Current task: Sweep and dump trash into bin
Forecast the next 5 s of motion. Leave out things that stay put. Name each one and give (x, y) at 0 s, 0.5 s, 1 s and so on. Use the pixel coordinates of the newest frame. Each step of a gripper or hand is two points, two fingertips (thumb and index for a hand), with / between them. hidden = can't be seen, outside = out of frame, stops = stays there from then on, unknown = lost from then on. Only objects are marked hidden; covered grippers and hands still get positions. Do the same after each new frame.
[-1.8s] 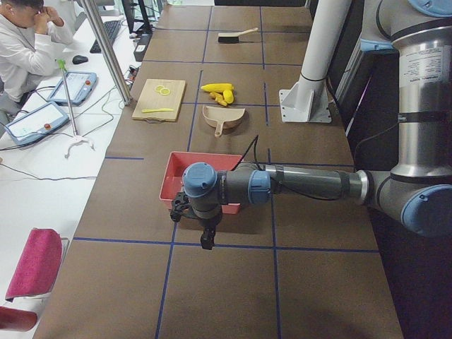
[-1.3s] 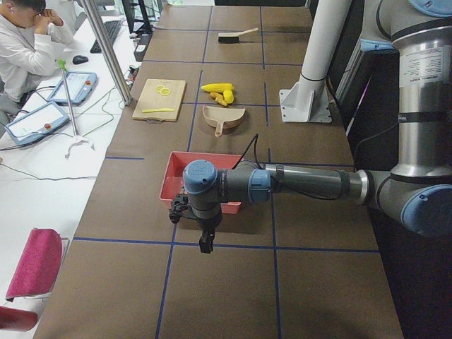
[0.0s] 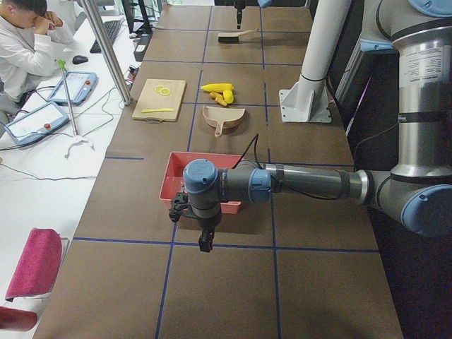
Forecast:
hand brush with black bristles: (232, 36) (232, 36) (232, 36) (231, 35) (227, 36) (220, 38) stops
robot's left gripper: (210, 248)/(216, 224) (210, 249)/(216, 224) (210, 249)/(217, 224) (202, 243)/(211, 219) (183, 226)/(197, 205) (175, 190)/(194, 174) (174, 144)/(195, 136) (195, 118)/(215, 114) (209, 114)/(227, 113) (212, 121)/(230, 121) (214, 127)/(231, 127)
robot's right gripper: (239, 30)/(239, 25) (244, 38)/(243, 32) (245, 40)/(244, 37) (244, 39)/(244, 37) (240, 39)/(240, 37) (233, 42)/(233, 40) stops

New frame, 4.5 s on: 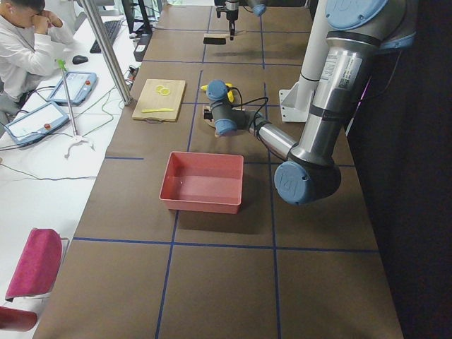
hand brush with black bristles: (219, 38) (219, 38) (219, 38) (219, 38) (219, 38) (219, 38) (219, 38) (220, 40) (221, 46) (223, 52) (227, 64)
beige dustpan: (222, 118) (222, 118) (222, 118) (222, 118) (218, 116) (214, 115) (212, 115) (214, 116) (216, 116) stops
hand on the left: (36, 17)/(41, 16) (37, 17)/(42, 16) (37, 17)/(43, 16) (37, 18)/(43, 17) (37, 17)/(42, 16) (36, 17)/(41, 16) (36, 17)/(41, 16) (34, 17)/(40, 15) (30, 16)/(37, 13) (26, 16)/(35, 11) (25, 15)/(34, 10)
hand on the right: (44, 16)/(42, 11) (45, 16)/(43, 12) (46, 16)/(44, 13) (46, 16)/(44, 12) (46, 16)/(44, 12) (45, 16)/(43, 11) (44, 15)/(42, 11) (44, 14)/(41, 10) (43, 12)/(40, 7) (42, 10)/(39, 5) (41, 8)/(38, 3)
robot's left gripper: (212, 120)/(230, 120) (214, 126)/(231, 127) (216, 128)/(233, 128) (217, 129)/(233, 129) (219, 129)/(228, 129) (213, 125)/(219, 125) (211, 128)/(217, 128) (213, 129)/(219, 129) (214, 126)/(220, 126) (218, 125)/(224, 125) (218, 125)/(224, 125)
robot's right gripper: (232, 41)/(232, 39) (232, 41)/(232, 39) (232, 41)/(232, 39) (233, 41)/(232, 39) (233, 41)/(232, 39) (233, 41)/(232, 39) (233, 41)/(232, 40) (233, 41)/(232, 40) (234, 46)/(234, 44) (236, 57)/(237, 55) (242, 70)/(242, 69)

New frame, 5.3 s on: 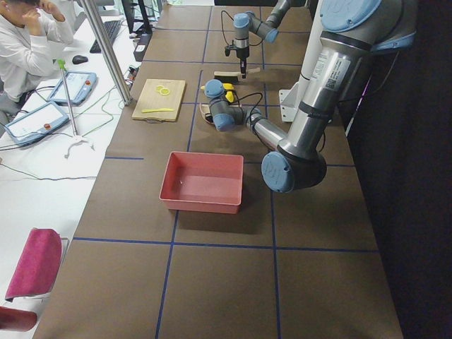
hand brush with black bristles: (231, 75) (231, 82) (231, 88) (231, 91) (232, 94) (233, 98) (234, 99) stops
yellow corn cob: (218, 88) (217, 91) (216, 94) (215, 97) (215, 99) (214, 102) stops
small yellow toy potato: (228, 96) (229, 98) (230, 100) (233, 102) (233, 105) (234, 107) hidden hidden hidden hidden (234, 109)
hand on the left: (26, 15)/(35, 9) (26, 16)/(35, 10) (25, 16)/(34, 11) (25, 16)/(34, 11) (25, 16)/(35, 11) (26, 16)/(35, 11) (23, 15)/(31, 10) (20, 14)/(27, 10) (16, 13)/(22, 10) (22, 13)/(26, 9) (28, 12)/(31, 8)
robot's right gripper: (245, 79)/(245, 77) (243, 87)/(244, 85) (243, 92)/(243, 89) (243, 96)/(243, 94) (244, 99)/(244, 97) (244, 103)/(244, 101) (244, 105)/(244, 103) (247, 107)/(246, 105) (247, 106)/(247, 104) stops

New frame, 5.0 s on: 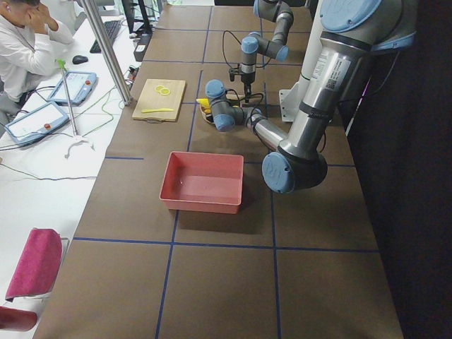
hand brush with black bristles: (237, 100) (236, 98) (234, 95) (232, 90) (230, 86) stops
beige dustpan: (220, 115) (220, 115) (221, 113) (221, 112) (221, 110) (208, 110) (196, 110) (186, 127) (176, 147) (166, 163) (154, 173)
yellow corn cob: (213, 102) (214, 101) (215, 100) (215, 99) (214, 97) (201, 98) (187, 98) (175, 116) (162, 137) (151, 153) (141, 161)
small yellow toy potato: (234, 109) (234, 108) (235, 108) (235, 107) (235, 107) (224, 106) (213, 105) (203, 122) (194, 140) (184, 155) (174, 164)
tan toy ginger root: (213, 111) (213, 110) (214, 109) (214, 108) (213, 107) (201, 108) (188, 109) (178, 129) (168, 151) (160, 168) (152, 176)
hand on the left: (28, 12)/(31, 8) (23, 14)/(27, 10) (20, 15)/(24, 11) (18, 15)/(22, 11) (16, 15)/(20, 12) (24, 13)/(27, 10) (32, 12)/(34, 9) (33, 12)/(36, 9) (34, 13)/(37, 9) (35, 14)/(39, 10) (39, 16)/(44, 13)
hand on the right: (39, 11)/(35, 6) (39, 10)/(35, 4) (38, 9)/(35, 3) (38, 8)/(35, 3) (38, 8)/(35, 2) (40, 11)/(37, 5) (41, 13)/(39, 8) (42, 14)/(39, 9) (43, 14)/(40, 9) (44, 14)/(41, 8) (47, 12)/(44, 6)
robot's left gripper: (219, 124)/(225, 124) (219, 123)/(225, 123) (220, 124)/(225, 123) (220, 123)/(226, 123) (219, 122)/(225, 121) (210, 120)/(216, 120) (195, 126)/(202, 125) (186, 144)/(193, 142) (185, 168)/(193, 165) (181, 185)/(189, 181) (171, 191)/(179, 187)
robot's right gripper: (247, 103)/(247, 101) (247, 103)/(246, 100) (247, 98)/(247, 95) (248, 94)/(248, 91) (244, 91)/(244, 89) stops

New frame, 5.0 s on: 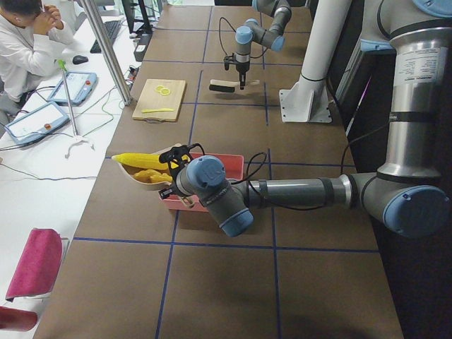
beige dustpan: (154, 173) (160, 180) (160, 183) (158, 182) (158, 185) (158, 188) (158, 189) (156, 188) (153, 181) (147, 165) (158, 150)
yellow corn cob: (141, 161) (151, 167) (157, 169) (161, 167) (185, 172) (210, 178) (225, 181) stops
small yellow toy potato: (174, 165) hidden hidden (183, 186) (184, 185) (185, 184) (184, 181) (183, 178) stops
tan toy ginger root: (152, 177) (156, 182) hidden hidden hidden hidden (205, 183) stops
robot's left gripper: (170, 191)/(179, 187) (169, 200)/(178, 199) (166, 202)/(175, 202) (158, 201)/(168, 203) (157, 197)/(165, 200) (153, 202)/(162, 204) (148, 196)/(157, 198) (148, 197)/(157, 199) (151, 196)/(161, 196) (156, 179)/(165, 177) (165, 153)/(173, 151)

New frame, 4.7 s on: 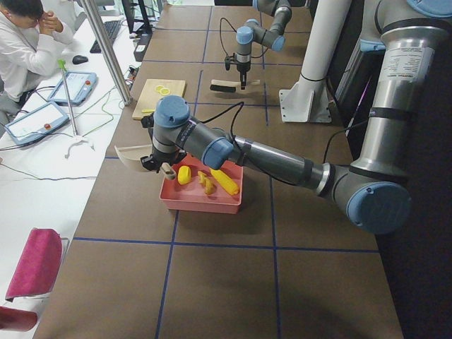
beige dustpan: (144, 158) (170, 143) (197, 128) (213, 119) (220, 117) (227, 115) stops
hand on the left: (41, 20)/(44, 15) (39, 18)/(41, 12) (37, 15)/(38, 9) (36, 15)/(38, 9) (37, 17)/(39, 11) (37, 18)/(41, 13) (38, 18)/(41, 12) (39, 17)/(42, 11) (38, 16)/(40, 10) (35, 15)/(36, 8) (33, 14)/(32, 6)
robot's left gripper: (158, 167)/(167, 165) (175, 145)/(183, 142) (200, 137)/(207, 136) (216, 131)/(222, 131) (223, 126)/(229, 126) (224, 123)/(230, 123) (218, 122)/(232, 121) (214, 113)/(231, 112) (203, 115)/(221, 111) (188, 135)/(206, 129) (170, 168)/(187, 157)

